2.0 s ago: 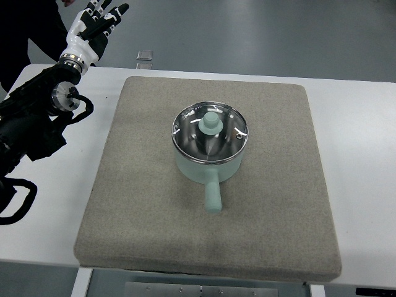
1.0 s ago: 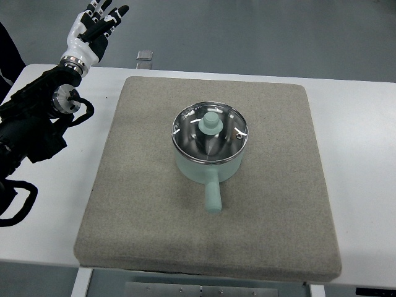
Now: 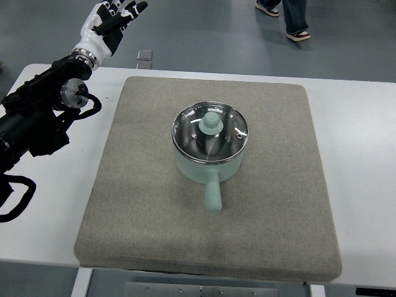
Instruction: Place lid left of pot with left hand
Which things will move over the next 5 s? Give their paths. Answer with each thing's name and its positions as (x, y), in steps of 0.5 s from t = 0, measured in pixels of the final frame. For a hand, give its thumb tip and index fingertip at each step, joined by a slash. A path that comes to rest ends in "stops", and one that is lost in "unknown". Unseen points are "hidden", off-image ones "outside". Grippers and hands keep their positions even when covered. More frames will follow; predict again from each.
black and white robot hand: (146, 4)/(128, 0) (196, 38)/(186, 1) (204, 88)/(226, 34) (187, 110)/(236, 68) (184, 123)/(242, 99) (172, 123)/(231, 109) (177, 127)/(235, 115) (184, 129)/(240, 116) (187, 129)/(241, 115) (187, 130)/(239, 117) (192, 127)/(227, 121)

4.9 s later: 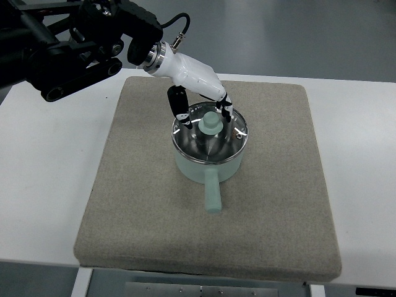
glass lid with mint green knob: (210, 132) (208, 133) (209, 133) (208, 128) (208, 123) (165, 88) (144, 98) (137, 113) (136, 119) (138, 120) (139, 123)
black and white robot hand: (191, 128)/(229, 121) (200, 124)/(219, 123) (201, 124)/(219, 124) (200, 118)/(218, 118) (200, 113)/(218, 112) (156, 81)/(172, 76) (136, 90)/(151, 86) (129, 106)/(143, 102) (128, 112)/(142, 107) (129, 114)/(143, 109) (128, 117)/(147, 107)

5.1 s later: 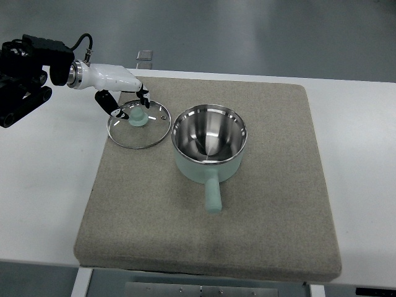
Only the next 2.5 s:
black and white robot hand: (128, 118)/(148, 107) (135, 102)/(164, 72) (151, 79)/(171, 36) (164, 31)/(150, 0) (152, 20)/(129, 0) (152, 20)/(130, 1)

